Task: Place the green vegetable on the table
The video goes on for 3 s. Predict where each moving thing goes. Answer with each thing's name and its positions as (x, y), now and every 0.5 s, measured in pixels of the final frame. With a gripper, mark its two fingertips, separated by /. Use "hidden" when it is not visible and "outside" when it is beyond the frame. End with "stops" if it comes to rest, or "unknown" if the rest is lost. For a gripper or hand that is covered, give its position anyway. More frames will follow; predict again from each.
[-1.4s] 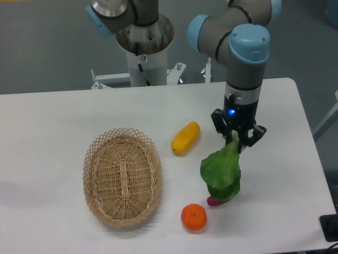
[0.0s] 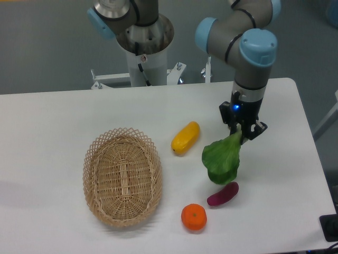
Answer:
green leafy vegetable: (223, 157) (230, 152) (232, 155) stops
black two-finger gripper: (233, 134)/(243, 142) (242, 131)/(252, 141) (240, 130)/(256, 146) (241, 130)/(263, 150) (254, 132)/(283, 150) (264, 125)/(295, 142) (270, 115)/(302, 133)

